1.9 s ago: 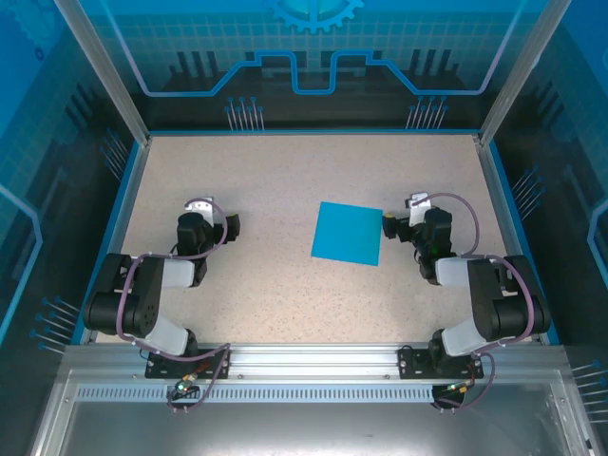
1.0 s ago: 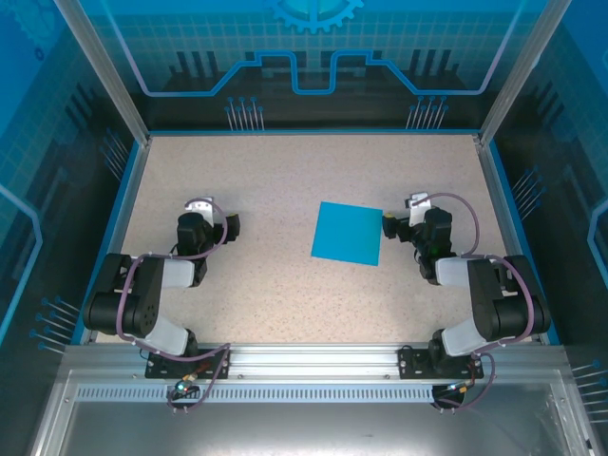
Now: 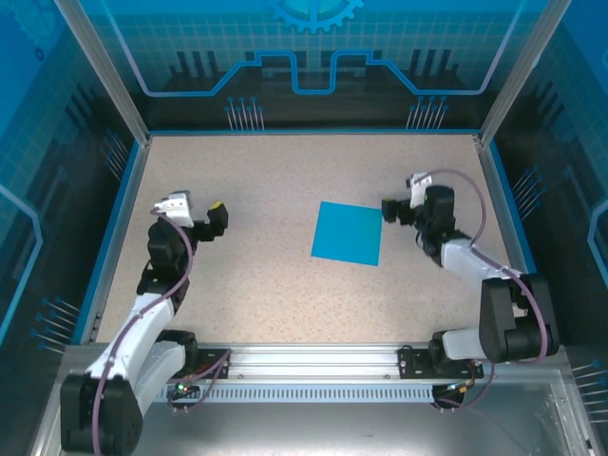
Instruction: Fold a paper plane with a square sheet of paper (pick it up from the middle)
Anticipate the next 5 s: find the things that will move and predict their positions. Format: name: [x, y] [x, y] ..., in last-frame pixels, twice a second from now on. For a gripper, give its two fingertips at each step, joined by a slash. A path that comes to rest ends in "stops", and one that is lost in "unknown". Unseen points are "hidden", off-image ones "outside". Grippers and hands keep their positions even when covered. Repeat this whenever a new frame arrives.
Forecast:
blue square paper sheet: [347, 233] [347, 233] [347, 233] [346, 234] [345, 240] [343, 244] stops
robot's left gripper: [184, 205]/[218, 203] [183, 215]/[212, 201] [204, 226]/[228, 212] [209, 231]/[232, 216] [211, 236]/[232, 221] [217, 235]/[235, 221] [220, 233]/[238, 219] [229, 239]/[247, 226] [243, 251]/[264, 241] [254, 250]/[277, 244] [258, 250]/[282, 246]
robot's right gripper: [388, 201]/[420, 196] [353, 212]/[376, 219] [308, 231]/[334, 234] [297, 241]/[324, 244] [297, 263]/[325, 261] [316, 249]/[347, 247] [328, 247]/[359, 251] [345, 248]/[374, 254] [342, 263]/[371, 267] [332, 242]/[365, 241] [325, 245]/[357, 241]

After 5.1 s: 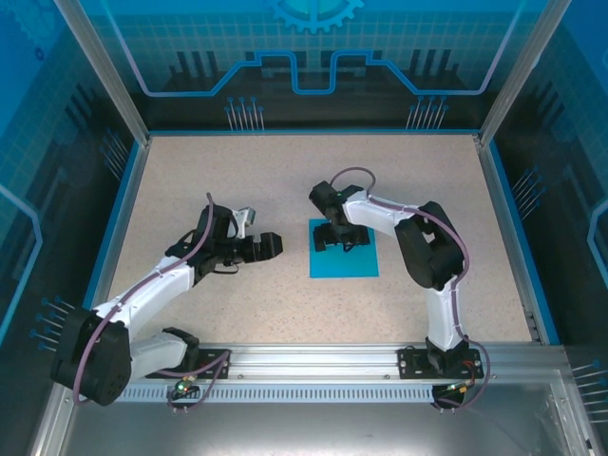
blue square paper sheet: [343, 248] [343, 248] [343, 248] [343, 248] [343, 248] [343, 248] [343, 248] [343, 248] [341, 247] [340, 246] [319, 244]
robot's right gripper: [326, 248]/[357, 244] [325, 250]/[355, 247] [327, 249]/[349, 247] [326, 249]/[357, 245] [326, 252]/[354, 249] [323, 250]/[351, 247] [326, 251]/[357, 248] [327, 254]/[355, 252] [328, 253]/[351, 251] [335, 250]/[346, 250] [308, 238]/[318, 240]

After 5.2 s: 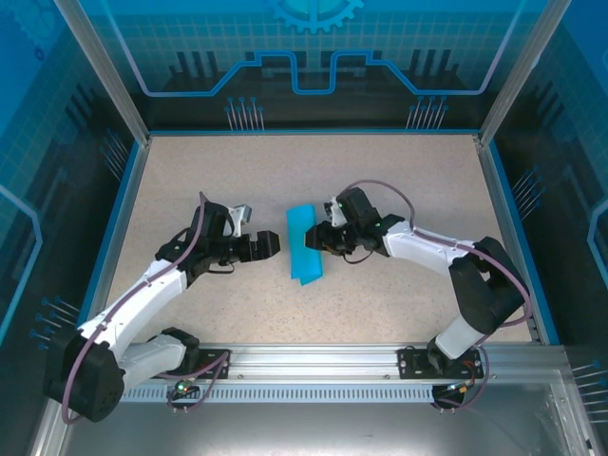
blue square paper sheet: [305, 243] [319, 255] [320, 253] [314, 242] [313, 241] [317, 249] [320, 251] stops
robot's left gripper: [254, 248]/[279, 244] [265, 255]/[289, 252] [271, 259]/[296, 256] [268, 254]/[294, 252] [264, 247]/[291, 244] [268, 250]/[291, 247] [273, 250]/[291, 247] [274, 251]/[291, 249] [276, 250]/[291, 248] [282, 250]/[294, 248] [284, 251]/[296, 249]
robot's right gripper: [306, 244]/[315, 246] [324, 260]/[339, 265] [322, 265]/[337, 269] [317, 253]/[326, 256] [313, 240]/[321, 245] [319, 249]/[333, 256] [324, 253]/[341, 258] stops

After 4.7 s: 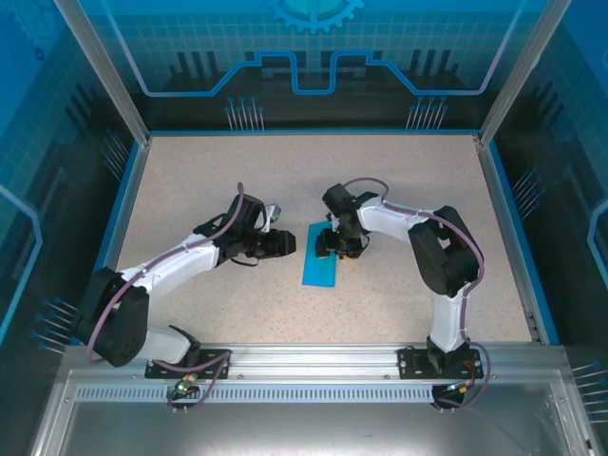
robot's left gripper: [283, 249]/[295, 247] [285, 252]/[297, 250] [286, 250]/[298, 248] [289, 251]/[298, 249] [302, 248]/[302, 248] [309, 250]/[310, 250] [286, 242]/[286, 242] [297, 245]/[297, 245] [308, 248]/[309, 248] [312, 251]/[313, 251] [312, 253]/[312, 253]

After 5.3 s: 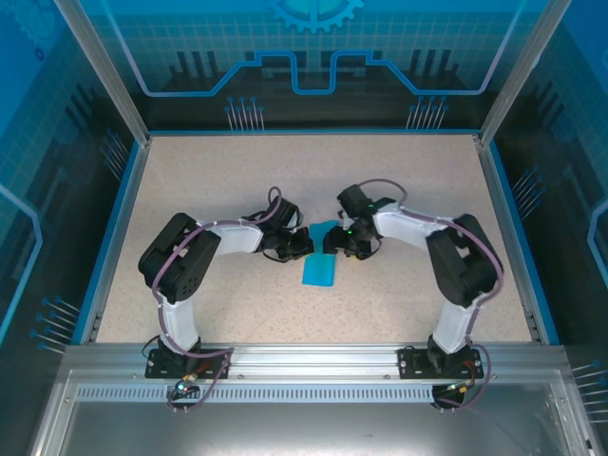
robot's right gripper: [328, 252]/[347, 255] [324, 251]/[325, 251] [328, 258]/[329, 258] [330, 262]/[331, 263] [330, 269]/[332, 270] [326, 271]/[328, 272] [329, 277]/[331, 277] [329, 283]/[331, 284] [330, 281]/[332, 282] [333, 281]/[335, 281] [333, 253]/[334, 253]

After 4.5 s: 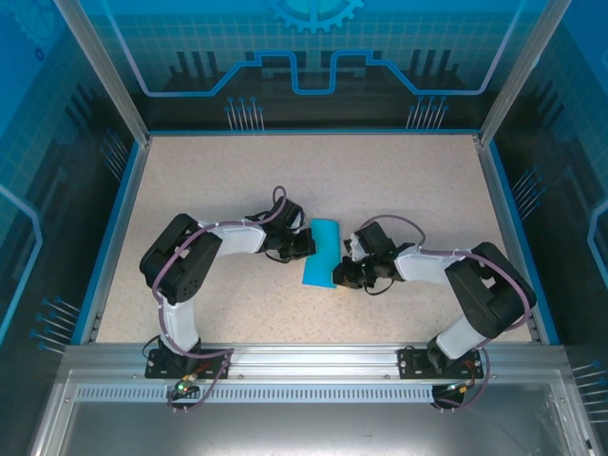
robot's right gripper: [333, 281]/[335, 282] [333, 253]/[334, 253] [334, 257]/[335, 258] [331, 246]/[333, 246] [332, 242]/[334, 243] [334, 237]/[336, 238] [333, 231]/[335, 232] [334, 228]/[336, 229] [335, 226]/[337, 227] [336, 221]/[338, 222] [337, 228]/[339, 229]

